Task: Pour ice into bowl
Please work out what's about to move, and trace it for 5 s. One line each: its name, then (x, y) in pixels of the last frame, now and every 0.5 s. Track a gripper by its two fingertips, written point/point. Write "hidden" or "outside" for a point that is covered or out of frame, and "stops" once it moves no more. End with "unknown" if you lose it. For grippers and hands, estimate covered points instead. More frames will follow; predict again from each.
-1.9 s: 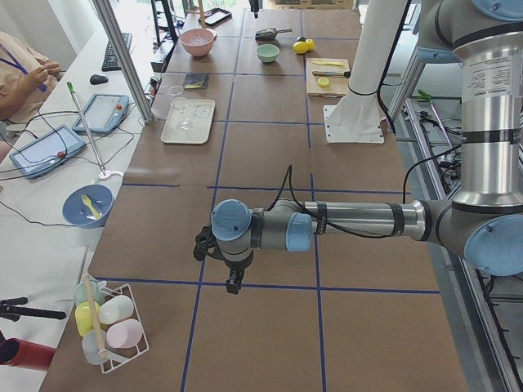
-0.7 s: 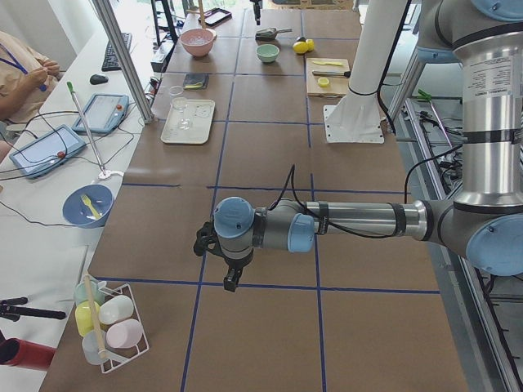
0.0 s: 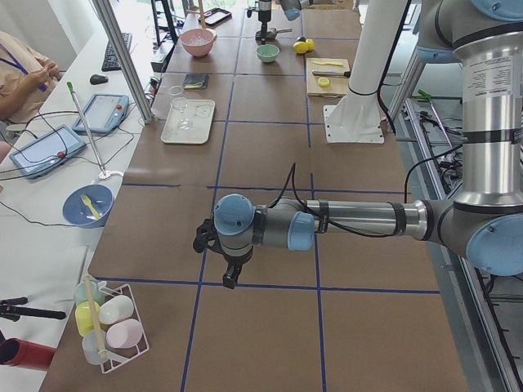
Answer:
green bowl: (267, 53) (267, 53) (267, 52) (266, 51) (259, 59) (257, 82) (256, 107) (256, 128) stops
robot's left gripper: (234, 281)/(245, 254) (234, 280)/(245, 252) (234, 279)/(245, 252) (233, 276)/(244, 249) (230, 269)/(243, 242) (226, 261)/(241, 236) (226, 253)/(243, 229) (224, 244)/(243, 222) (218, 239)/(238, 218) (223, 229)/(237, 208) (241, 220)/(248, 198)
robot's right gripper: (264, 47)/(265, 42) (268, 52)/(268, 47) (269, 53)/(269, 51) (267, 51)/(268, 50) (263, 58)/(263, 57) (260, 81)/(260, 81) (262, 109)/(263, 109) (262, 125)/(262, 125) (259, 124)/(264, 118) (246, 90)/(255, 85) (245, 79)/(251, 75)

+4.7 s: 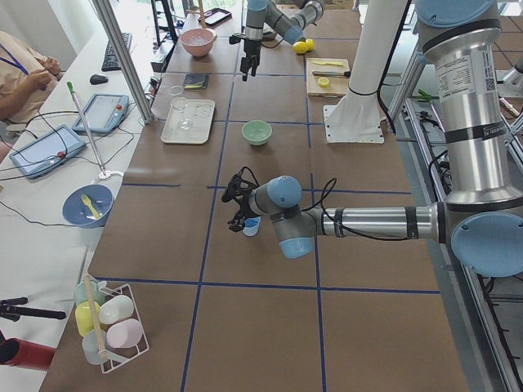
robot's left gripper: (230, 223)/(241, 202) (247, 222)/(252, 199) (255, 227)/(259, 204) (263, 235)/(267, 214) (261, 237)/(265, 216) (257, 230)/(261, 210) (253, 233)/(256, 214) (250, 228)/(253, 209) (245, 230)/(248, 210) (241, 230)/(243, 211) (238, 227)/(241, 210)

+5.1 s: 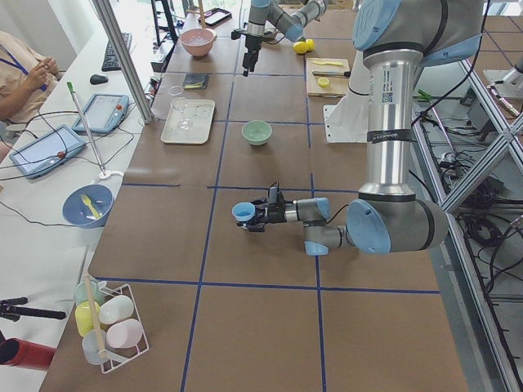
light blue cup: (244, 214) (249, 184) (254, 155) (256, 139) (255, 135) (254, 134) (253, 134) (253, 136) (254, 139) (255, 143) (254, 158)
robot's left gripper: (237, 222)/(240, 209) (238, 187)/(243, 176) (242, 150)/(250, 146) (249, 133)/(256, 133) (249, 127)/(256, 134) (248, 128)/(254, 139) (247, 129)/(252, 141) (246, 125)/(251, 139) (244, 124)/(250, 137) (246, 140)/(255, 143) (245, 150)/(251, 143)

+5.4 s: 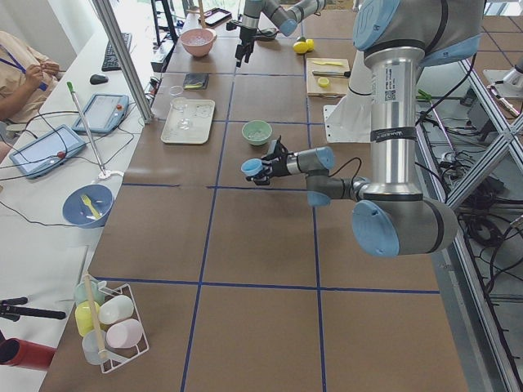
light blue cup: (253, 169) (249, 191) (246, 212) (246, 215) (245, 217) (246, 219) (249, 221) stops
robot's left gripper: (247, 181)/(251, 170) (245, 222)/(248, 208) (239, 221)/(242, 207) (238, 225)/(240, 211) (239, 226)/(241, 213) (240, 229)/(242, 215) (244, 233)/(247, 216) (251, 239)/(255, 221) (262, 240)/(268, 221) (276, 242)/(286, 224) (281, 251)/(295, 234)
robot's right gripper: (239, 69)/(246, 65) (238, 57)/(246, 52) (240, 50)/(247, 45) (241, 50)/(247, 45) (240, 50)/(247, 46) (240, 50)/(247, 46) (240, 50)/(247, 46) (240, 49)/(247, 45) (240, 49)/(246, 46) (239, 49)/(246, 46) (241, 56)/(249, 53)

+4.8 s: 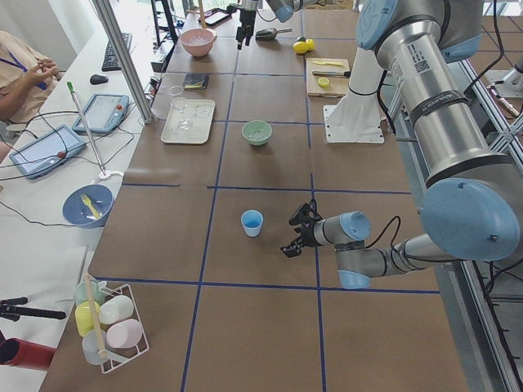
green bowl: (257, 132) (257, 132) (257, 132) (257, 132) (257, 132) (257, 132) (256, 126) (254, 113) (258, 84) (262, 63) (265, 60)
robot's left gripper: (282, 248)/(295, 231) (273, 252)/(289, 236) (245, 251)/(263, 234) (221, 246)/(237, 226) (219, 244)/(235, 224) stops
robot's right gripper: (240, 52)/(247, 48) (247, 69)/(255, 66) (258, 93)/(266, 90) (256, 123)/(264, 116) (257, 131)/(264, 121) (261, 133)/(266, 122) (263, 130)/(264, 129) (260, 113)/(260, 113) (262, 77)/(262, 76) (267, 56)/(267, 55) (269, 51)/(269, 51)

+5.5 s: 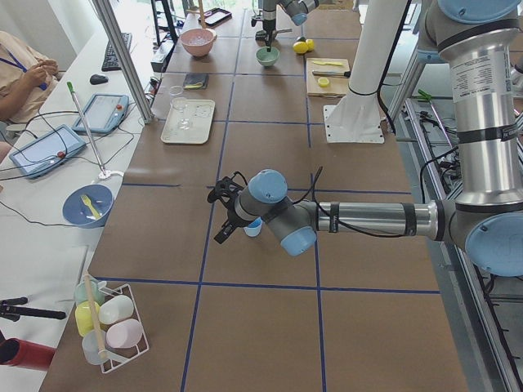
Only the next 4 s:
robot's left gripper: (219, 237)/(236, 218) (219, 236)/(235, 217) (220, 241)/(236, 220) (227, 256)/(239, 231) (229, 275)/(240, 248) (229, 279)/(241, 251) (234, 283)/(244, 254) stops
robot's right gripper: (269, 54)/(269, 53) (268, 53)/(269, 51) (262, 38)/(264, 33) (261, 22)/(262, 16) (263, 12)/(261, 6) (263, 14)/(260, 8) stops

